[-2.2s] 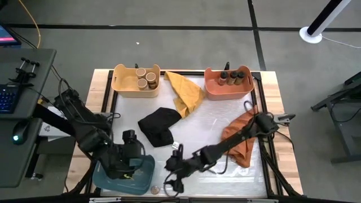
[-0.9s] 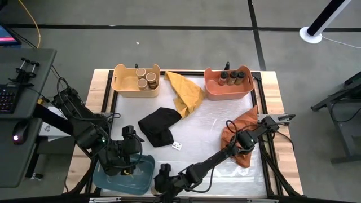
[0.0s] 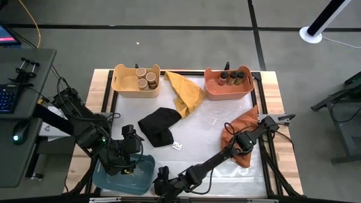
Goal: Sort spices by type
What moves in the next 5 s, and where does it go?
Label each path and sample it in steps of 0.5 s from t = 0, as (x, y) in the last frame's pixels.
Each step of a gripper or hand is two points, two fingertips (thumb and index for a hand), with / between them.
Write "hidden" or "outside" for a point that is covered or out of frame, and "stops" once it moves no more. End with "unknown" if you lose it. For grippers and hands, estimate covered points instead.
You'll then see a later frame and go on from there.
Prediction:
robot's right gripper: (155, 198)/(153, 183) (154, 196)/(153, 181) (154, 194)/(153, 185) (153, 192)/(153, 187) (156, 189)/(155, 185) (160, 192)/(160, 190) (149, 197)/(149, 197) (146, 193)/(146, 193) (150, 192)/(150, 192) (157, 182)/(157, 182) (170, 163)/(170, 163)

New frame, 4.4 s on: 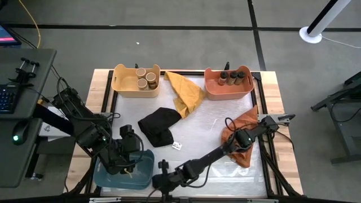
robot's left gripper: (142, 141)/(143, 159) (139, 141)/(140, 159) (137, 144)/(137, 162) (135, 145)/(134, 163) (135, 143)/(135, 162) (145, 140)/(147, 159) (187, 142)/(186, 159) (188, 151)/(185, 166) (189, 152)/(188, 164) (186, 155)/(186, 160) (149, 139)/(150, 145)
robot's right gripper: (155, 185)/(155, 185) (167, 166)/(167, 166) (179, 158)/(179, 158) (183, 156)/(183, 156) (183, 163)/(183, 157) (195, 157)/(196, 144) (216, 148)/(223, 136) (224, 150)/(233, 140) (223, 153)/(232, 143) (222, 152)/(231, 142) (221, 150)/(230, 140)

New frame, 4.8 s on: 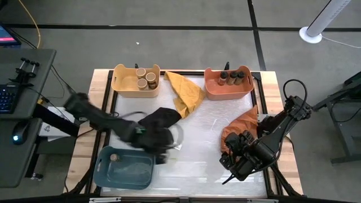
robot's left gripper: (174, 140)/(174, 146) (129, 152)/(133, 156) (124, 152)/(129, 154) (120, 151)/(130, 155) (138, 133)/(143, 142) (154, 107)/(155, 112) (153, 106)/(153, 106) (147, 107)/(147, 107) stops
robot's right gripper: (221, 151)/(230, 141) (220, 147)/(228, 137) (216, 142)/(225, 132) (216, 143)/(224, 133) (212, 144)/(220, 133) (216, 135)/(224, 125) (225, 137)/(225, 136) (221, 131)/(221, 131) (215, 123)/(215, 123) (214, 108)/(214, 108) (216, 113)/(216, 113)

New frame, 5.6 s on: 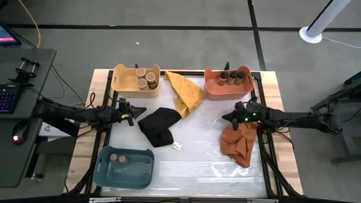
robot's left gripper: (147, 109)/(147, 109) (138, 102)/(138, 102) (136, 98)/(136, 98) (137, 100)/(137, 100) (141, 121)/(141, 121) stops
robot's right gripper: (222, 117)/(222, 117) (228, 107)/(228, 107) (227, 109)/(227, 109) (227, 109)/(227, 109) (227, 110)/(227, 110) (227, 110)/(227, 110) (227, 110)/(227, 110) (227, 118)/(227, 118) stops

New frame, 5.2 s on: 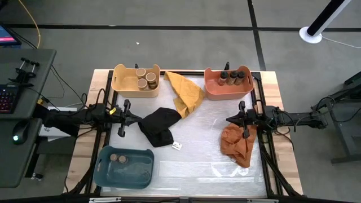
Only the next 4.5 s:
human hand: outside outside outside outside (12, 144)/(27, 140) (10, 132)/(22, 123) stops

